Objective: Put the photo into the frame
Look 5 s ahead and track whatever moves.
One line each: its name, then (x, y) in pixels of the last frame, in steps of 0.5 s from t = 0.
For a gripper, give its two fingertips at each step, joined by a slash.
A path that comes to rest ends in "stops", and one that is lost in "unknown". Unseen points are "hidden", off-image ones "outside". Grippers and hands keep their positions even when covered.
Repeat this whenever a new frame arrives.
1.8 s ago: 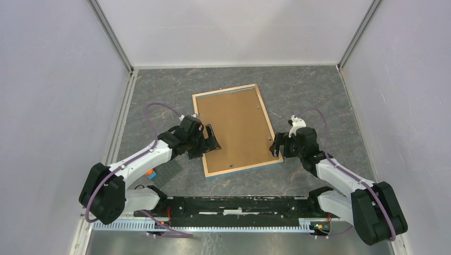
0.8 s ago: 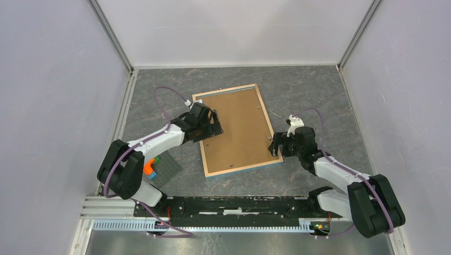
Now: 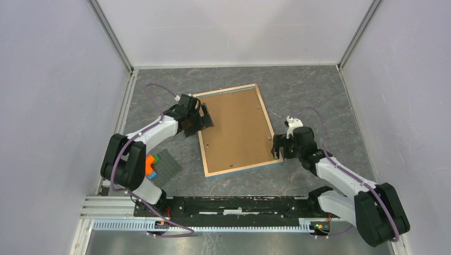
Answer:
robot's left gripper: (197, 133)/(213, 125) (195, 150)/(211, 142) (196, 150)/(212, 143) (196, 149)/(212, 142) (197, 149)/(212, 143) (200, 143)/(206, 141) (204, 143)/(207, 142) stops
robot's right gripper: (271, 151)/(288, 148) (253, 165)/(262, 160) (244, 167)/(252, 163) (243, 163)/(253, 157) (264, 139)/(280, 136) (269, 151)/(279, 149) (274, 154)/(293, 150) (272, 140)/(286, 137) (272, 139)/(281, 137) (277, 137)/(278, 137) (271, 129)/(283, 126)

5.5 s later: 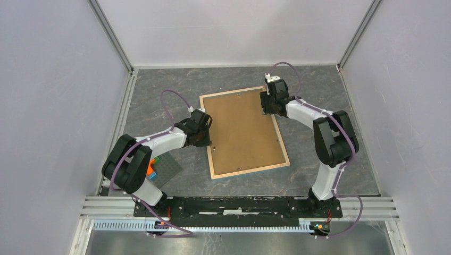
wooden picture frame: (242, 131) (242, 131) (242, 132) (243, 132) (249, 139) (250, 128) (249, 125) (249, 125) (254, 123) (252, 125) (246, 132)
robot's left gripper: (208, 144)/(211, 144) (208, 144)/(211, 144) (208, 144)/(211, 144) (208, 144)/(211, 144) (210, 140)/(213, 140) (216, 116)/(219, 116) (204, 121)/(223, 120) (221, 165)/(233, 154) (244, 166)/(246, 162) (230, 162)/(234, 160) (202, 154)/(202, 154)
robot's right gripper: (266, 110)/(277, 108) (265, 109)/(274, 108) (271, 108)/(272, 108) (271, 113)/(275, 112) (284, 140)/(284, 140) (274, 154)/(274, 154) (272, 143)/(276, 142) (273, 139)/(277, 138) (273, 144)/(277, 143) (272, 152)/(276, 151) (274, 133)/(283, 130)

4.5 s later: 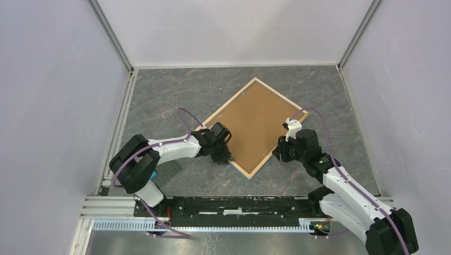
wooden picture frame: (252, 125) (245, 132) (245, 132) (245, 132) (244, 133) (243, 134) (243, 134) (243, 134) (244, 133) (245, 131) (246, 130)
robot's left gripper: (229, 162)/(232, 160) (200, 154)/(200, 154) (192, 157)/(200, 157) (194, 157)/(211, 152) (205, 156)/(207, 155) (201, 155)/(204, 154) (201, 155)/(204, 154) (201, 155)/(204, 154) (201, 153)/(203, 153) (196, 129)/(204, 128) (201, 132)/(219, 129)
robot's right gripper: (273, 152)/(277, 150) (274, 131)/(284, 129) (289, 127)/(301, 126) (289, 125)/(301, 124) (289, 124)/(301, 123) (286, 128)/(296, 127) (285, 124)/(292, 124) (288, 123)/(291, 123) (285, 125)/(292, 125) (282, 146)/(291, 146) (281, 142)/(292, 141)

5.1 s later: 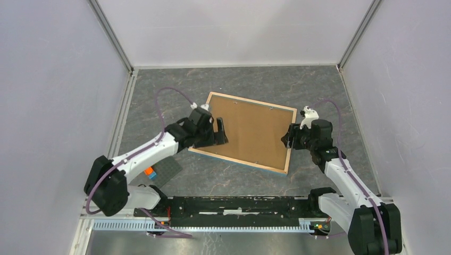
wooden picture frame: (246, 130) (246, 130) (246, 130) (244, 134) (242, 137) (240, 139) stops
robot's left gripper: (208, 143)/(227, 140) (225, 176)/(239, 164) (241, 166)/(246, 158) (231, 154)/(233, 153) (204, 152)/(206, 152) (203, 146)/(204, 147) stops
robot's right gripper: (282, 139)/(292, 138) (285, 139)/(295, 138) (287, 141)/(298, 140) (287, 142)/(298, 141) (284, 139)/(294, 139) (275, 150)/(283, 147) (274, 153)/(282, 150) stops

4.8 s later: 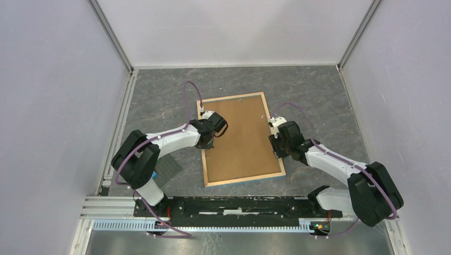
robot's right gripper: (274, 152)/(280, 149) (275, 148)/(278, 147) (273, 149)/(278, 147) (276, 151)/(283, 149) (275, 148)/(281, 146) (275, 147)/(280, 146) (275, 147)/(280, 145) (275, 143)/(281, 141) (274, 148)/(279, 146) stops

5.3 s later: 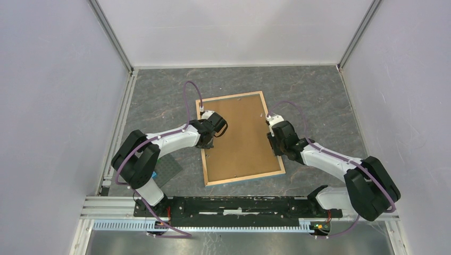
robot's right gripper: (274, 148)/(279, 146) (275, 146)/(278, 145) (275, 143)/(277, 143) (273, 143)/(283, 140) (277, 144)/(286, 143) (275, 135)/(286, 133) (272, 115)/(283, 115) (272, 115)/(281, 116) (270, 113)/(279, 115) stops

